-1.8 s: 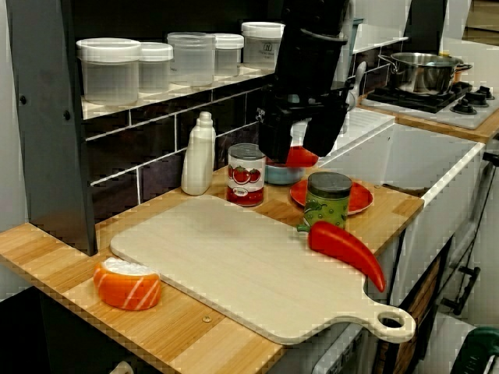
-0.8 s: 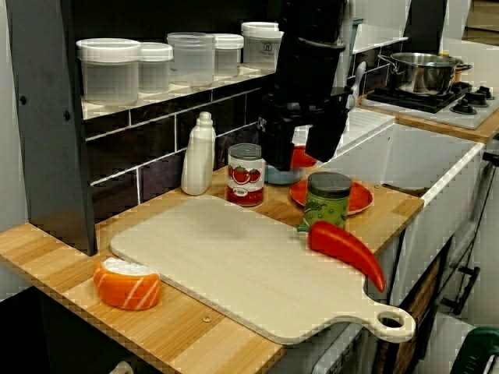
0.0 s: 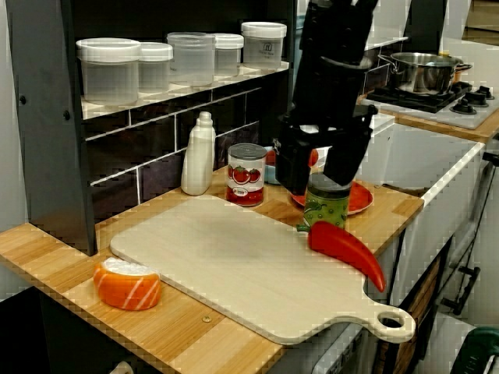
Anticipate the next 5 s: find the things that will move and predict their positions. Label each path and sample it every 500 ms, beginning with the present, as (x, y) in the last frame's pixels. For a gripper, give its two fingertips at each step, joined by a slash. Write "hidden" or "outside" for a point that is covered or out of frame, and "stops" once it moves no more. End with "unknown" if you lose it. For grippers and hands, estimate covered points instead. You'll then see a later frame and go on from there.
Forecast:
red chili pepper: (345, 250) (345, 250) (345, 250) (345, 250) (345, 250) (344, 250) (343, 250) (341, 250) (335, 249) (300, 205) (254, 202)
black robot gripper: (293, 192)/(338, 182) (315, 213)/(358, 201) (330, 228)/(371, 215) (333, 234)/(371, 221) (337, 240)/(372, 228) (330, 249)/(366, 237) (330, 254)/(363, 242) (330, 260)/(359, 248) (325, 259)/(352, 247) (286, 217)/(313, 206) (240, 214)/(270, 205)

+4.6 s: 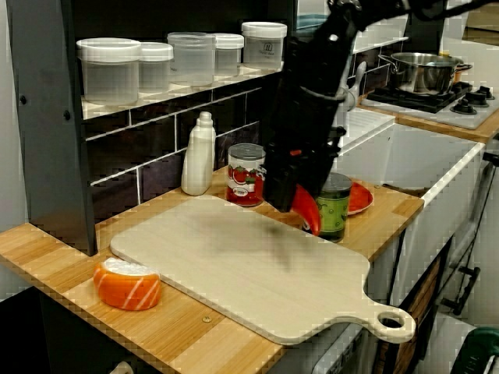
red chili pepper: (292, 196) (244, 204) (196, 211) (169, 218) (156, 224) (151, 237) stops
black robot gripper: (278, 209)/(306, 198) (231, 216)/(261, 206) (185, 222)/(216, 215) (158, 229)/(190, 223) (144, 236)/(177, 231) (136, 241)/(179, 236) (134, 242)/(179, 237) (140, 244)/(186, 237) (151, 234)/(198, 227) (168, 206)/(218, 201) (186, 179)/(237, 176)

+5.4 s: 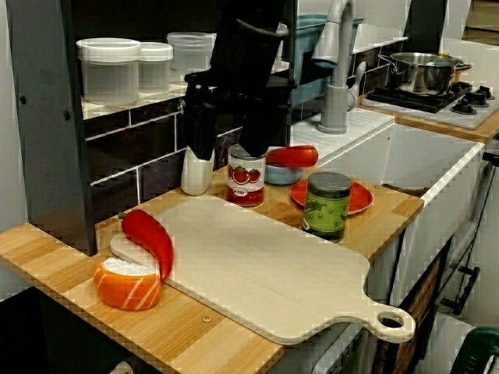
black robot gripper: (200, 157)/(253, 155) (209, 117)/(262, 119) (218, 77)/(271, 82) (223, 44)/(277, 52) (216, 37)/(268, 48) (210, 30)/(260, 44) (203, 23)/(251, 40) (198, 20)/(243, 43) (195, 27)/(238, 54) (194, 47)/(237, 76) (199, 59)/(232, 80)

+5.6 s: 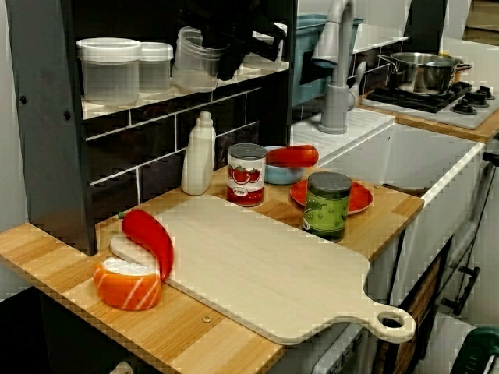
clear plastic jar without lid: (199, 61) (198, 79) (200, 91) (207, 101) (223, 130) (239, 159) (239, 182) (236, 203) (232, 218) (226, 224) (221, 230)
black robot gripper: (207, 70)/(224, 79) (208, 89)/(226, 96) (211, 102)/(229, 109) (219, 113)/(238, 120) (235, 142)/(253, 149) (251, 170)/(269, 178) (251, 193)/(269, 201) (247, 214)/(266, 222) (241, 226)/(266, 235) (233, 224)/(271, 235) (224, 222)/(276, 236)

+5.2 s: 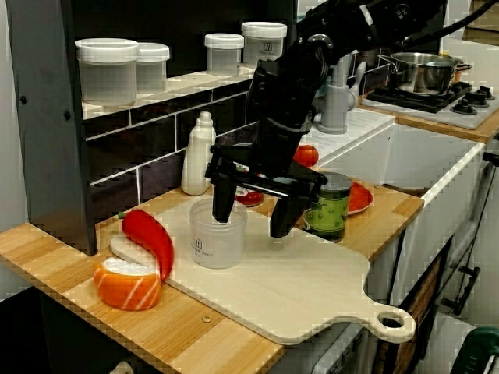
black robot gripper: (221, 221)/(278, 236) (229, 198)/(288, 212) (238, 174)/(299, 187) (243, 178)/(305, 192) (247, 200)/(308, 216) (250, 213)/(311, 230) (251, 221)/(313, 237) (253, 228)/(315, 245) (257, 237)/(310, 251) (266, 248)/(295, 256) (269, 253)/(282, 257)

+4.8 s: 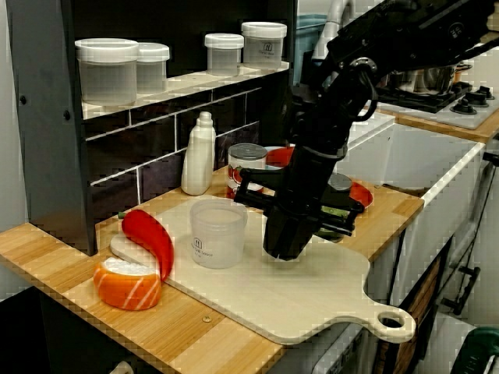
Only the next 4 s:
clear plastic jar without lid: (218, 233) (217, 232) (216, 232) (213, 231) (208, 229) (204, 228) (198, 227) (193, 226) (189, 226)
black robot gripper: (272, 255)/(286, 259) (263, 250)/(277, 253) (255, 245)/(268, 248) (249, 240)/(262, 243) (244, 236)/(257, 239) (240, 231)/(253, 234) (243, 233)/(270, 238) (248, 238)/(292, 245) (251, 241)/(306, 249)

